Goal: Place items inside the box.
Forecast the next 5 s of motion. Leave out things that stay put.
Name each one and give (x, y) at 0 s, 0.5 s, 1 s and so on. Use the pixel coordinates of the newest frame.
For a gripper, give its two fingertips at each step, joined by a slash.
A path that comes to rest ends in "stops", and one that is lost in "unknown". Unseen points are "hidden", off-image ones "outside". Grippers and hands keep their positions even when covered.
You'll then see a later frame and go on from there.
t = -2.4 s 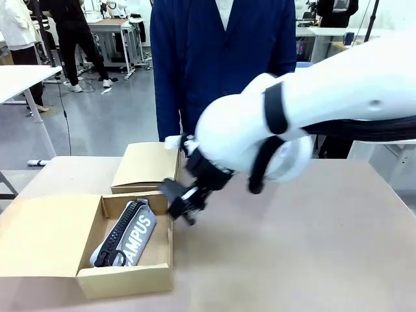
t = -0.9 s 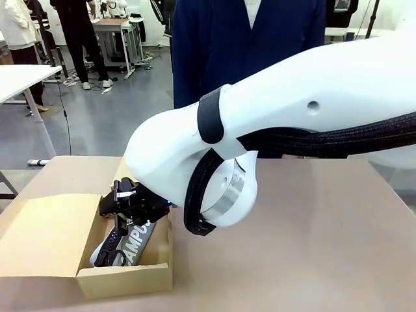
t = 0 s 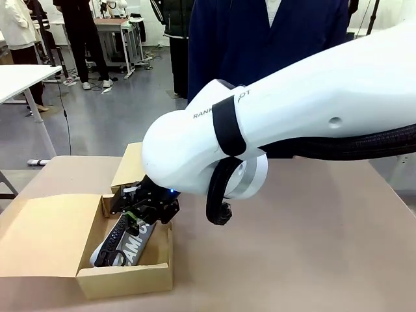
black stapler: (131, 215) (146, 230) (161, 244) stops
robot's right gripper: (137, 225)/(128, 223) (147, 223)/(127, 218) (160, 222)/(126, 213) (159, 218)/(122, 208) (169, 191)/(137, 166) (252, 153)/(246, 113) (318, 125)/(327, 84) (356, 180)/(362, 144) (351, 172)/(357, 134) stops

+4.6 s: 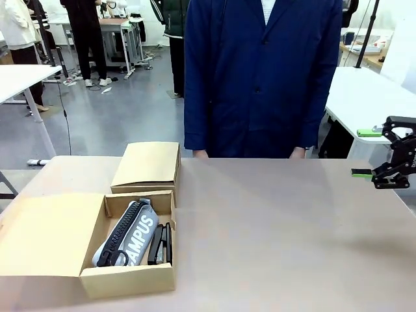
cardboard box with hinged lid: (90, 242) (90, 242) (90, 242) (90, 242) (90, 242) (90, 242) (90, 242) (90, 242) (90, 242) (90, 236) (107, 230)
robot's left gripper: outside outside (7, 107)/(14, 115) (24, 175)/(27, 158) (19, 187)/(28, 162) outside outside outside/(7, 225) (16, 251)/(30, 227) (30, 230)/(45, 207) (59, 191)/(68, 170)

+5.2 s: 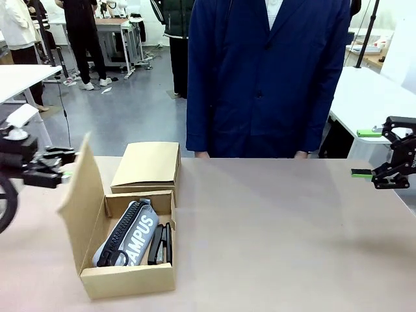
cardboard box with hinged lid: (118, 228) (131, 240) (131, 239) (131, 240) (131, 244) (131, 242) stops
robot's left gripper: (82, 182)/(89, 162) (140, 200)/(144, 182) (147, 204)/(151, 186) (149, 202)/(152, 181) (154, 221)/(157, 195) (155, 214)/(158, 190) (140, 183)/(142, 172) (140, 183)/(142, 172) (137, 179)/(139, 171) (111, 160)/(122, 172) (93, 152)/(101, 174)

